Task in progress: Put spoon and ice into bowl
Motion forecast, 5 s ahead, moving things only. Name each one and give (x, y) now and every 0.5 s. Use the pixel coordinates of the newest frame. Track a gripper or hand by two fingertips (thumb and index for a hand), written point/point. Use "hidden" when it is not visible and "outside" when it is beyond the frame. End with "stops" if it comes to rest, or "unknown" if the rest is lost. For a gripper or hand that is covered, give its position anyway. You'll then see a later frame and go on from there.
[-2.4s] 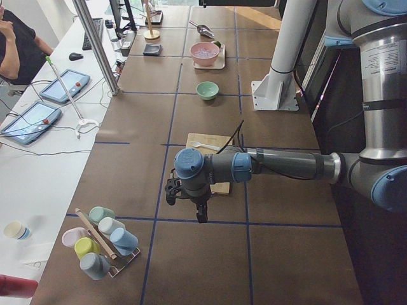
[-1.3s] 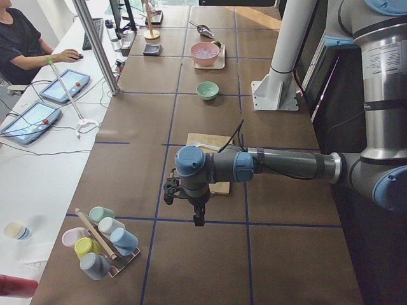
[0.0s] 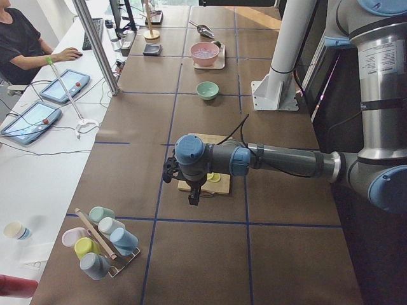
white plastic spoon: hidden hidden (205, 146) (205, 146) (205, 146) (205, 146) (205, 146) (205, 146) (205, 142) (207, 129) (211, 107)
left gripper: (191, 204)/(196, 205) (191, 179)/(195, 180) (191, 156)/(195, 157) (193, 154)/(196, 156) (194, 152)/(198, 154) (195, 150)/(199, 152) (196, 148)/(200, 150) (198, 147)/(201, 149) (199, 142)/(202, 144) (202, 129)/(205, 130) (207, 107)/(209, 109)
human hand on the left: (76, 58)/(82, 55) (76, 58)/(82, 55) (76, 58)/(82, 54) (75, 54)/(81, 50) (75, 49)/(79, 46) (74, 45)/(78, 41) (75, 50)/(80, 47) (76, 56)/(82, 52) stops

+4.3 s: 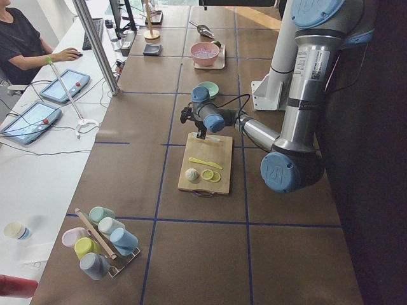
white plastic spoon: (205, 137) (209, 116) (213, 94) (214, 90) (213, 90) (213, 91) (213, 91) hidden hidden hidden hidden
left gripper: (200, 137)/(203, 139) (205, 116)/(207, 117) (210, 94)/(212, 95) (211, 89)/(213, 90) (210, 88)/(213, 90) (208, 91)/(210, 92) (199, 101)/(201, 102) (196, 113)/(199, 114) (195, 122)/(198, 123) stops
right gripper: (205, 10)/(207, 10) (204, 10)/(206, 10) (204, 10)/(206, 10) (204, 11)/(206, 11) (204, 12)/(206, 12) (202, 16)/(204, 16) (197, 30)/(198, 30) (198, 42)/(200, 42) (201, 52)/(202, 52) stops

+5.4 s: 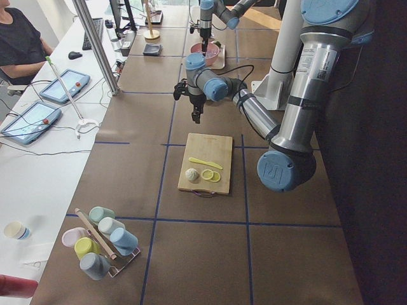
clear ice cube: (204, 53) (205, 55) (206, 57) hidden hidden hidden hidden hidden hidden (207, 95) (207, 95)
left gripper: (195, 122)/(198, 123) (195, 124)/(198, 126) (195, 127)/(198, 128) (193, 132)/(197, 134) (193, 133)/(196, 135) (193, 133)/(196, 135) (194, 135)/(197, 136) (194, 136)/(197, 138) (191, 148)/(195, 149) (185, 170)/(190, 172) (183, 187)/(189, 188)
right gripper: (203, 54)/(205, 54) (204, 55)/(206, 55) (205, 57)/(207, 57) (207, 66)/(209, 66) (207, 71)/(210, 71) (208, 75)/(211, 75) (207, 72)/(210, 72) (204, 65)/(207, 65) (203, 50)/(206, 50) (202, 26)/(205, 26) (202, 13)/(204, 13)

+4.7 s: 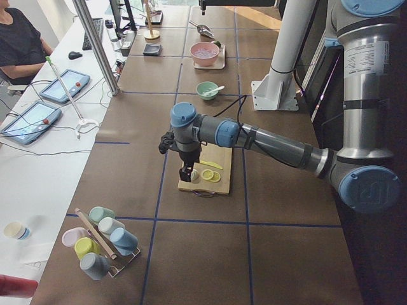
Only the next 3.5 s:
left gripper: (182, 180)/(188, 182) (184, 192)/(190, 193) (185, 204)/(191, 205) (188, 211)/(194, 211) (193, 213)/(199, 213) stops

